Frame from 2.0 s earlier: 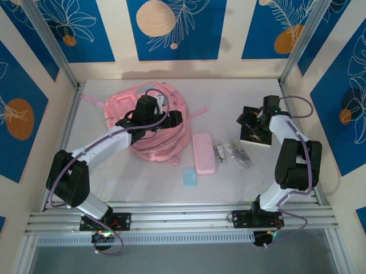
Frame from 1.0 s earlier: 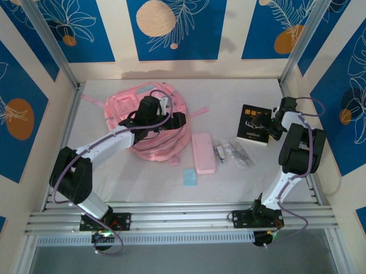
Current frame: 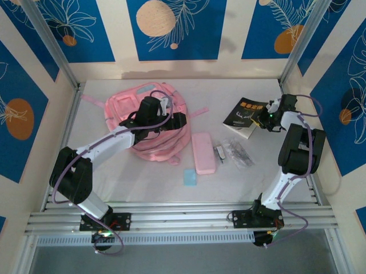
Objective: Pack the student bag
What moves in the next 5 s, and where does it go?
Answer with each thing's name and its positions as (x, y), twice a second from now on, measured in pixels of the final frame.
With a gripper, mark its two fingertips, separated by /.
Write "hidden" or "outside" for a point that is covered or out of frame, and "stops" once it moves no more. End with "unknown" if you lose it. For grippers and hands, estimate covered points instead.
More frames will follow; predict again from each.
black book: (245, 117) (241, 115) (226, 117) (209, 120) (193, 122) (193, 126) (197, 123) (185, 97) (179, 96) (178, 97) (189, 95)
pink pencil case: (204, 154) (204, 154) (204, 160) (204, 167) (204, 174) stops
robot's left gripper: (177, 121)/(187, 120) (177, 120)/(187, 118) (175, 115)/(183, 109) (179, 119)/(184, 112) (180, 122)/(185, 116) (183, 124)/(184, 123) (184, 121)/(185, 120) (176, 92)/(177, 91) (171, 95)/(172, 94) (166, 96)/(167, 95) (163, 105)/(170, 100)
robot's right gripper: (251, 118)/(253, 120) (240, 107)/(240, 107) (214, 97)/(214, 97) (198, 107)/(198, 107) (201, 118)/(201, 118) (203, 126)/(203, 127) (202, 120)/(212, 130) (197, 118)/(207, 130) (176, 112)/(179, 127) (180, 106)/(180, 111) (191, 103)/(191, 105)

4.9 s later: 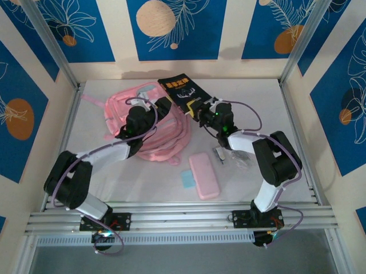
black book: (185, 95) (211, 91) (214, 100) (217, 106) (220, 109) (207, 121) (181, 127) hidden hidden hidden hidden
pink backpack: (149, 121) (149, 121) (149, 121) (148, 120) (150, 118) (154, 117) stops
robot's left gripper: (164, 104)/(169, 99) (158, 116)/(169, 116) (158, 131)/(169, 136) (165, 134)/(165, 134) (166, 122)/(166, 122) (164, 107)/(164, 107) (169, 102)/(169, 102) (169, 100)/(169, 100) (168, 98)/(168, 98) (163, 106)/(170, 103) (135, 136)/(146, 130)
robot's right gripper: (188, 104)/(188, 105) (215, 102)/(215, 104) (222, 114)/(223, 116) (222, 115)/(222, 117) (226, 119)/(227, 121) (212, 133)/(214, 134) (179, 129)/(180, 130) (163, 115)/(166, 119) (177, 111)/(183, 120) (197, 122)/(207, 131) (184, 133)/(197, 138)

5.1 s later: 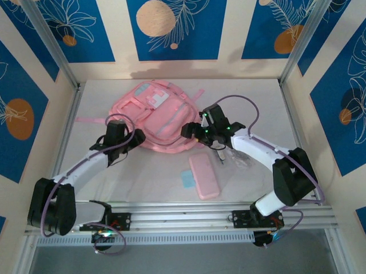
pink backpack: (157, 116) (157, 116) (160, 112) (165, 112) (167, 112) (168, 112) (169, 112) (167, 112) (162, 110) (160, 109) (158, 111)
robot's left gripper: (131, 142)/(142, 135) (129, 144)/(137, 137) (139, 133)/(139, 133) (149, 130)/(149, 130) (153, 133)/(153, 133) (153, 132)/(153, 132) (155, 132)/(155, 132) (153, 132)/(153, 132) (145, 121)/(145, 121) (147, 131)/(155, 122) (157, 134)/(157, 134)
robot's right gripper: (183, 133)/(196, 138) (181, 133)/(195, 138) (182, 135)/(194, 139) (162, 149)/(173, 148) (155, 149)/(165, 146) (160, 140)/(160, 140) (168, 145)/(168, 145) (184, 149)/(184, 149) (186, 144)/(187, 144) (164, 142)/(164, 142) (166, 149)/(167, 149)

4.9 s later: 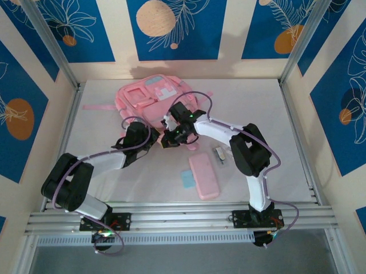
pink backpack: (158, 110) (158, 115) (162, 113) (171, 109) (174, 108) (176, 109) (177, 109) (174, 108) (173, 108) stops
robot's left gripper: (157, 132)/(157, 132) (154, 137)/(154, 137) (146, 134)/(146, 134) (134, 122)/(144, 114) (137, 141)/(145, 131) (151, 134)/(151, 134) (150, 134)/(150, 134) (148, 134)/(148, 134) (146, 133)/(146, 133) (142, 133)/(143, 132) (136, 138)/(144, 133)
robot's right gripper: (163, 148)/(163, 148) (192, 143)/(193, 143) (189, 146)/(190, 146) (158, 148)/(158, 148) (154, 149)/(154, 149) (165, 152)/(165, 151) (191, 147)/(191, 146) (213, 128)/(214, 128) (213, 126)/(213, 126) (198, 117)/(207, 116) (189, 114)/(199, 112)

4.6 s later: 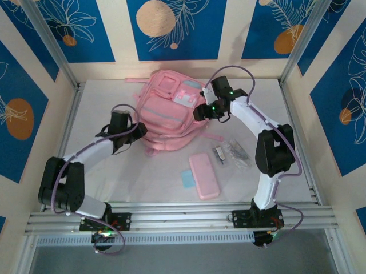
robot's left gripper: (138, 133)/(144, 129) (138, 142)/(145, 138) (142, 143)/(148, 139) (136, 132)/(145, 128) (136, 132)/(145, 128) (135, 133)/(144, 129) (135, 133)/(144, 128) (139, 138)/(149, 132) (143, 141)/(152, 135) (143, 142)/(153, 136) (156, 134)/(166, 132)
robot's right gripper: (196, 117)/(206, 116) (188, 112)/(198, 111) (186, 116)/(197, 114) (190, 120)/(200, 119) (189, 119)/(200, 118) (174, 123)/(184, 121) (189, 121)/(200, 121) (187, 117)/(197, 117) (178, 122)/(187, 123) (183, 119)/(192, 120) (197, 109)/(204, 113)

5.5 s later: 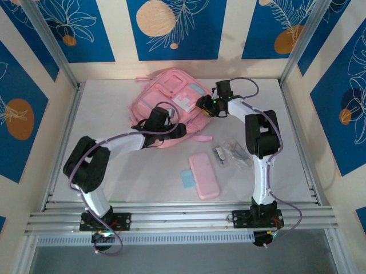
robot's left gripper: (175, 131)/(185, 130) (177, 131)/(187, 129) (176, 129)/(186, 126) (179, 126)/(188, 124) (179, 126)/(183, 126) (180, 126)/(180, 126) (169, 129)/(169, 129) (152, 131)/(152, 131) (156, 132)/(156, 132) (166, 128)/(166, 128) (170, 131)/(170, 131)
robot's right gripper: (196, 106)/(202, 111) (197, 108)/(198, 109) (197, 110)/(197, 111) (197, 112)/(197, 112) (197, 112)/(197, 112) (196, 112)/(197, 113) (195, 114)/(195, 114) (193, 117)/(193, 117) (193, 114)/(198, 120) (177, 130)/(184, 137) (172, 126)/(174, 129)

